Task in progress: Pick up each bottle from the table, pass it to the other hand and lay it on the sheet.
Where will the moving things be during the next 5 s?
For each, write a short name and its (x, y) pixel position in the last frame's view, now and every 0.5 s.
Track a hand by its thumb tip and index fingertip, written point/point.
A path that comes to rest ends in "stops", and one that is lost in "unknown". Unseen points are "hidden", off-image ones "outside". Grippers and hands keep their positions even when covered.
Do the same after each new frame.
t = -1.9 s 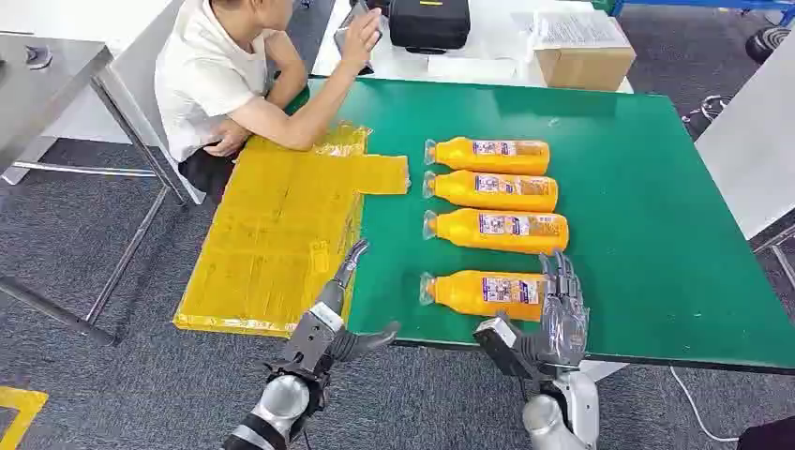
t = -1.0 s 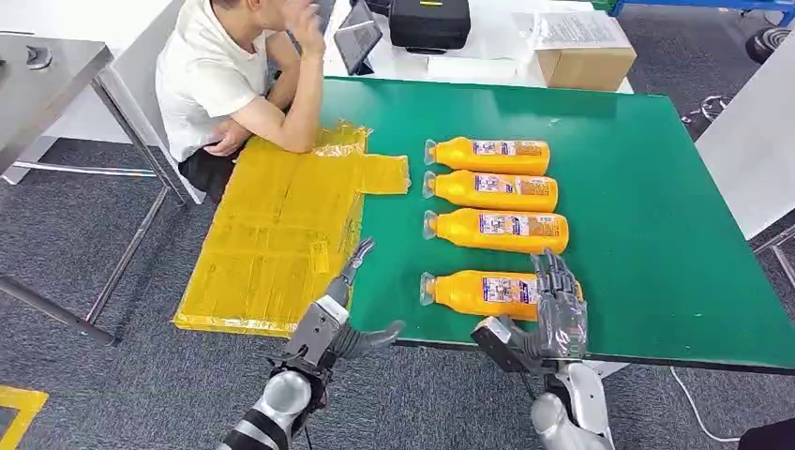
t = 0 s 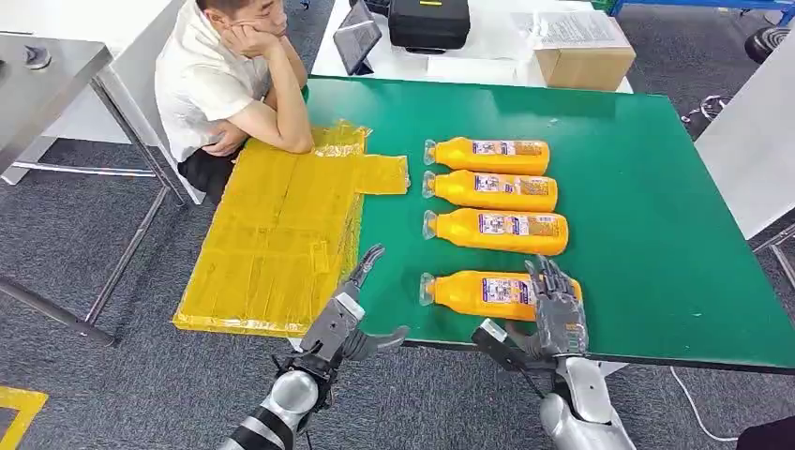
orange detergent bottle: (503, 293) (503, 293) (504, 290) (513, 281) (512, 276) (484, 280) (468, 273) (435, 276) (400, 282) (385, 279) (371, 277)
left robot hand: (406, 329)/(383, 249) (406, 329)/(384, 250) (407, 331)/(385, 251) (407, 332)/(385, 252) (402, 323)/(374, 242) (386, 332)/(354, 265) (380, 339)/(349, 281) (383, 334)/(354, 276) (388, 324)/(356, 263) (394, 317)/(360, 252) (399, 309)/(369, 238)
right robot hand: (508, 326)/(528, 262) (514, 323)/(528, 260) (522, 317)/(528, 267) (533, 310)/(537, 265) (529, 310)/(544, 264) (508, 318)/(523, 272) (490, 315)/(508, 270) (455, 318)/(473, 270) (420, 326)/(436, 275) (406, 327)/(420, 273) (396, 328)/(409, 270)
seated person's right hand (as seen in image): (215, 133)/(204, 149) (217, 134)/(206, 150) (219, 135)/(209, 152) (221, 139)/(212, 155) (227, 147)/(229, 165) stops

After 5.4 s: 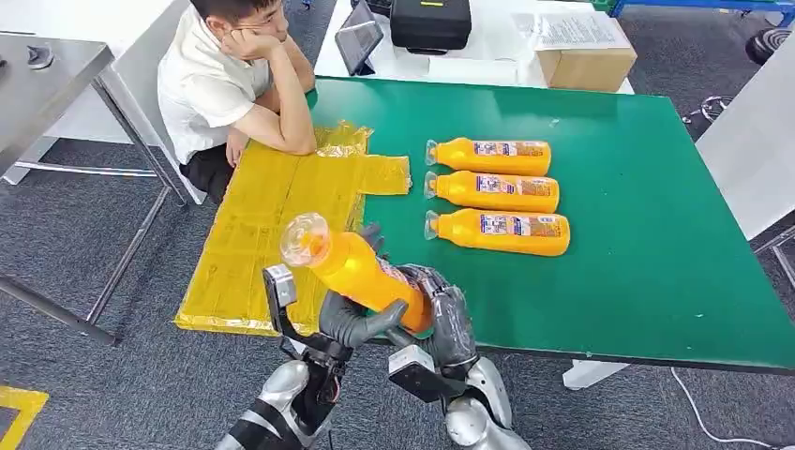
orange detergent bottle: (359, 275) (349, 273) (314, 266) (282, 261) (293, 271) (303, 280) (316, 281) (323, 280) (335, 286) (342, 288) (343, 284)
left robot hand: (404, 303)/(376, 227) (392, 300)/(369, 236) (358, 289)/(331, 248) (323, 280)/(292, 244) (316, 289)/(300, 249) (309, 297)/(309, 254) (321, 292)/(328, 245) (332, 286)/(340, 240) (345, 303)/(355, 248) (377, 324)/(394, 254) (404, 327)/(397, 235)
right robot hand: (388, 329)/(400, 267) (379, 344)/(397, 273) (387, 360)/(422, 280) (421, 342)/(474, 275) (447, 325)/(517, 268) (472, 308)/(559, 260) (477, 305)/(564, 259) (476, 306)/(561, 259) (477, 307)/(561, 259) (480, 307)/(564, 259) (490, 311)/(578, 264)
seated person's left hand (as seen in image): (225, 45)/(229, 32) (225, 45)/(229, 32) (225, 45)/(229, 32) (225, 45)/(229, 32) (226, 45)/(230, 32) (227, 45)/(231, 32) (227, 46)/(231, 33) (228, 46)/(232, 34) (228, 41)/(232, 28) (239, 31)/(246, 17) (363, 139)/(368, 144)
seated person's right hand (as seen in image): (227, 144)/(230, 164) (227, 144)/(230, 164) (227, 144)/(230, 164) (227, 144)/(230, 164) (228, 145)/(230, 165) (228, 145)/(231, 165) (229, 146)/(231, 166) (230, 148)/(233, 168) (230, 147)/(232, 167) (227, 145)/(230, 165) (222, 130)/(219, 148)

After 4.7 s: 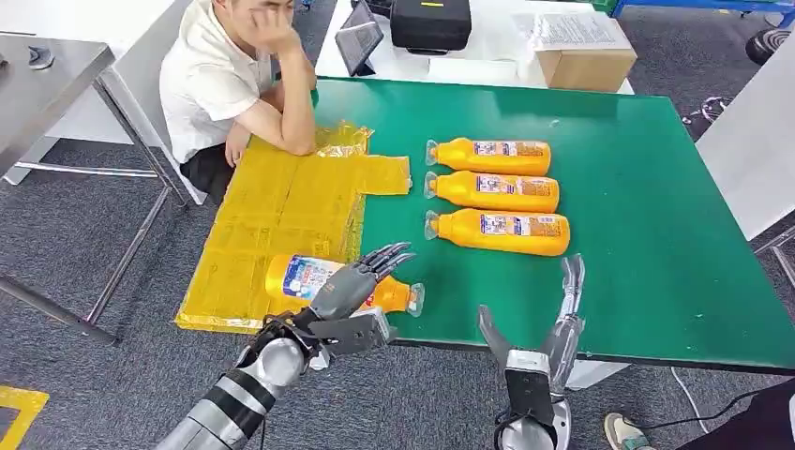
orange detergent bottle: (342, 286) (344, 282) (344, 282) (324, 269) (312, 237) (318, 183) (324, 129) (325, 118) stops
orange detergent bottle: (498, 231) (502, 232) (514, 274) (516, 282) (515, 282) (515, 282) (515, 282) (515, 282) (515, 281) (515, 278) (512, 273)
left robot hand: (394, 331)/(414, 255) (411, 324)/(385, 221) (386, 322)/(346, 226) (387, 335)/(343, 240) (394, 344)/(350, 250) (402, 344)/(359, 249) (410, 343)/(368, 249) (413, 344)/(374, 251) (416, 347)/(379, 255) stops
right robot hand: (482, 307)/(566, 259) (496, 313)/(586, 267) (487, 322)/(560, 267) (515, 332)/(568, 276) (535, 337)/(573, 279) (529, 330)/(562, 271) (524, 323)/(550, 263) (527, 317)/(552, 257) (535, 311)/(560, 251) (543, 306)/(565, 248) (546, 301)/(558, 252)
seated person's left hand (as seen in image): (247, 27)/(255, 12) (440, 214)/(443, 231) (447, 250)/(453, 269) (374, 245)/(382, 266) (321, 222)/(328, 243) (329, 187)/(333, 202) (336, 151)/(337, 162) (340, 145)/(340, 154) (340, 146)/(340, 155) (339, 149)/(340, 158) (337, 152)/(338, 161)
seated person's right hand (as seen in image): (226, 144)/(229, 164) (219, 121)/(212, 137) (223, 140)/(222, 162) (225, 138)/(226, 160) (225, 129)/(226, 149) (222, 117)/(222, 135) (219, 104)/(218, 120) (238, 91)/(245, 96) (276, 78)/(297, 69) (279, 80)/(297, 75) (276, 84)/(293, 81)
bystander's hand: outside outside outside outside outside outside outside outside (778, 106)/(766, 84) (759, 117)/(752, 94) (750, 128)/(741, 106)

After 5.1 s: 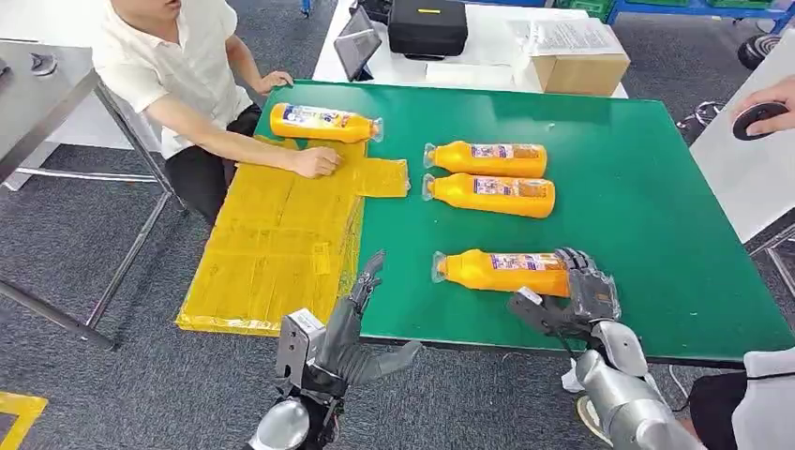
orange detergent bottle: (512, 272) (507, 280) (503, 264) (480, 247) (379, 266) (351, 275) (350, 276) (341, 276) (334, 281) (311, 285) (287, 273)
left robot hand: (421, 347)/(384, 254) (404, 329)/(363, 246) (364, 322)/(324, 262) (362, 329)/(332, 265) (383, 324)/(340, 255) (384, 316)/(349, 237) (376, 308)/(343, 234) (364, 297)/(334, 242) (355, 295)/(325, 249) (322, 301)/(296, 256) (312, 293)/(265, 250)
right robot hand: (547, 300)/(556, 252) (540, 310)/(551, 257) (537, 305)/(555, 259) (497, 290)/(528, 246) (412, 308)/(431, 254) (388, 327)/(400, 265) (378, 329)/(391, 272) (362, 336)/(383, 279) (354, 350)/(385, 277) (348, 365)/(390, 286) (391, 352)/(448, 288)
seated person's right hand (as seen in image): (276, 85)/(292, 82) (276, 83)/(292, 81) (277, 77)/(294, 76) (276, 77)/(293, 75) (277, 73)/(294, 73) (300, 12)/(308, 5) (291, 14)/(282, 6) (297, 12)/(288, 6) stops
bystander's hand: (748, 131)/(739, 108) (790, 92)/(784, 68) outside outside outside outside outside outside outside outside (769, 174)/(739, 199)

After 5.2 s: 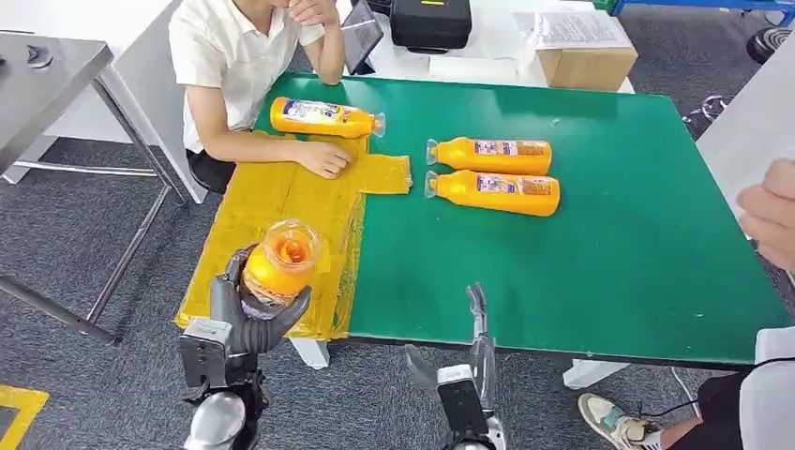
orange detergent bottle: (278, 269) (301, 274) (323, 279) (341, 285) (345, 287) (348, 283) (348, 282) (348, 282) (346, 282) (327, 232) (304, 153)
orange detergent bottle: (493, 191) (493, 191) (493, 191) (493, 191) (493, 191) (493, 191) (493, 191) (502, 224) (513, 276) stops
left robot hand: (308, 290)/(253, 247) (319, 294)/(291, 250) (329, 299)/(329, 253) (349, 302)/(363, 249) (361, 299)/(372, 248) (375, 325)/(385, 255) (401, 332)/(397, 240) (414, 332)/(394, 231) (415, 338)/(385, 241) (426, 345)/(397, 246) (440, 351)/(416, 251)
right robot hand: (409, 347)/(471, 288) (422, 337)/(488, 281) (435, 327)/(504, 274) (447, 318)/(518, 270) (453, 314)/(524, 268) (459, 315)/(530, 270) (459, 321)/(529, 274) (476, 326)/(531, 274) (512, 331)/(544, 273) (527, 333)/(556, 274) (533, 327)/(564, 268)
seated person's left hand (as seen in image): (344, 152)/(349, 162) (344, 153)/(349, 163) (344, 154)/(349, 163) (344, 154)/(349, 164) (345, 154)/(350, 164) (344, 153)/(349, 163) (396, 156)/(402, 171) (443, 193)/(449, 211) (424, 249)/(425, 270) (359, 211)/(362, 236) (335, 137)/(346, 155)
seated person's right hand (as seen in image): (298, 14)/(291, 6) (301, 16)/(295, 13) (303, 17)/(299, 21) (302, 18)/(299, 24) (302, 18)/(299, 24) (304, 20)/(300, 27) (307, 21)/(303, 29) (317, 26)/(314, 36) (329, 35)/(328, 49) (309, 40)/(307, 56) (260, 33)/(256, 49)
bystander's hand: (769, 174)/(739, 199) (755, 166)/(731, 190) (740, 159)/(722, 181) (734, 158)/(719, 180) (774, 138)/(760, 160) outside outside outside outside outside outside

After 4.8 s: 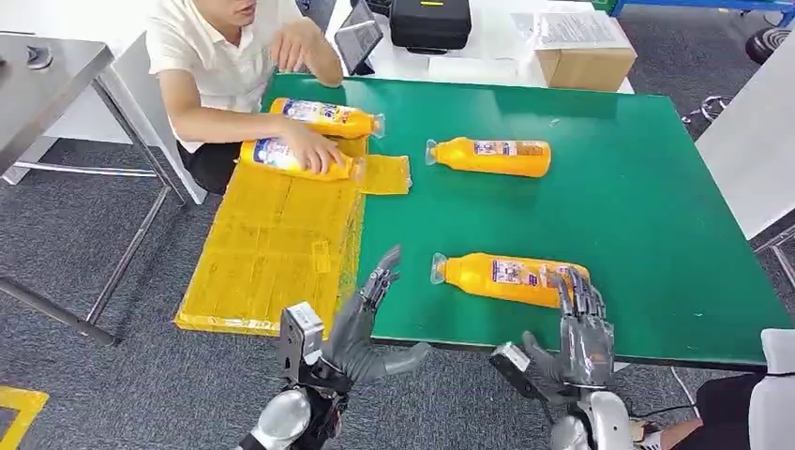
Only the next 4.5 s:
orange detergent bottle: (302, 158) (307, 145) stops
orange detergent bottle: (512, 280) (512, 280) (512, 276) (511, 271) (509, 270) (510, 268) (508, 261) (491, 261) (455, 272) (397, 275)
left robot hand: (429, 347)/(400, 247) (457, 358)/(440, 257) (465, 363)/(448, 263) (467, 365)/(453, 270) (467, 367)/(456, 276) (472, 371)/(460, 280) (462, 360)/(444, 268) (419, 343)/(389, 260) (393, 349)/(366, 276) (404, 341)/(373, 265)
right robot hand: (527, 333)/(558, 275) (542, 318)/(573, 257) (538, 309)/(564, 246) (534, 301)/(554, 237) (533, 298)/(547, 238) (537, 294)/(545, 248) (533, 295)/(547, 251) (503, 309)/(528, 263) (455, 322)/(485, 276) (402, 331)/(431, 281)
seated person's left hand (as seen in image): (334, 145)/(344, 163) (335, 124)/(349, 143) (330, 180)/(335, 189) stops
seated person's right hand (as seen in image): (276, 41)/(272, 58) (236, 21)/(232, 36) (254, 12)/(239, 24) (263, 10)/(236, 24) (264, 12)/(240, 30) (268, 15)/(244, 34) (266, 15)/(242, 34) (264, 11)/(240, 30) (262, 6)/(238, 24) (262, 5)/(238, 21)
bystander's hand: outside outside (787, 98)/(772, 75) (776, 118)/(755, 98) (768, 135)/(753, 114) (764, 143)/(750, 122) outside outside outside outside

